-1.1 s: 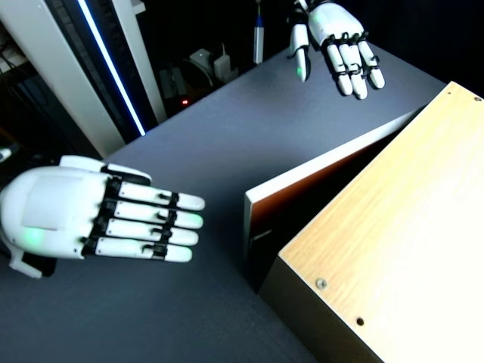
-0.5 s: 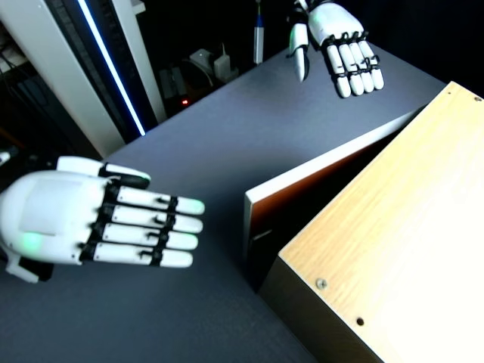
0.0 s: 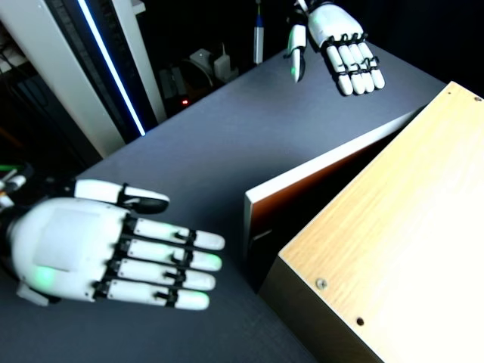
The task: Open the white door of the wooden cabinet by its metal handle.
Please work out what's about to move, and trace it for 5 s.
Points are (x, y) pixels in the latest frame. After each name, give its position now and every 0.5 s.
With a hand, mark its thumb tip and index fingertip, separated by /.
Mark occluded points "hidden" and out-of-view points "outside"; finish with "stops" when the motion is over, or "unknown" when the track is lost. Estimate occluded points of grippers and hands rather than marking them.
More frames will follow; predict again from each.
white cabinet door with brown inner face: (318, 192) (316, 187) (314, 181) (312, 175) (308, 164) (306, 152) (309, 137) (316, 123) (321, 117) (327, 111) (331, 107)
left robot hand: (168, 202)/(224, 243) (178, 195)/(235, 232) (188, 189)/(247, 221) (197, 182)/(259, 209) (190, 156)/(253, 175) (183, 133)/(248, 149) (185, 116)/(248, 121) (196, 91)/(259, 88) (207, 79)/(267, 73) (218, 67)/(275, 58) (224, 63)/(279, 54)
right robot hand: (296, 82)/(348, 94) (297, 83)/(346, 96) (297, 84)/(344, 99) (298, 85)/(342, 101) (297, 83)/(343, 99) (301, 82)/(349, 97) (305, 82)/(356, 92) (308, 78)/(364, 86) (310, 76)/(366, 82) (313, 73)/(369, 78) (316, 70)/(371, 75)

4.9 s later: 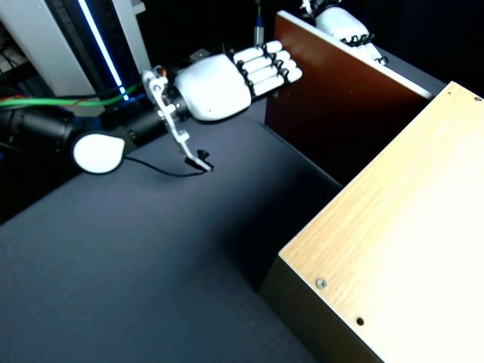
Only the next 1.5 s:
left robot hand: (227, 57)/(281, 46) (214, 85)/(271, 86) (200, 113)/(261, 126) (192, 130)/(255, 150)
right robot hand: (315, 71)/(371, 75) (319, 66)/(373, 73) (322, 62)/(376, 72) (324, 59)/(378, 71)

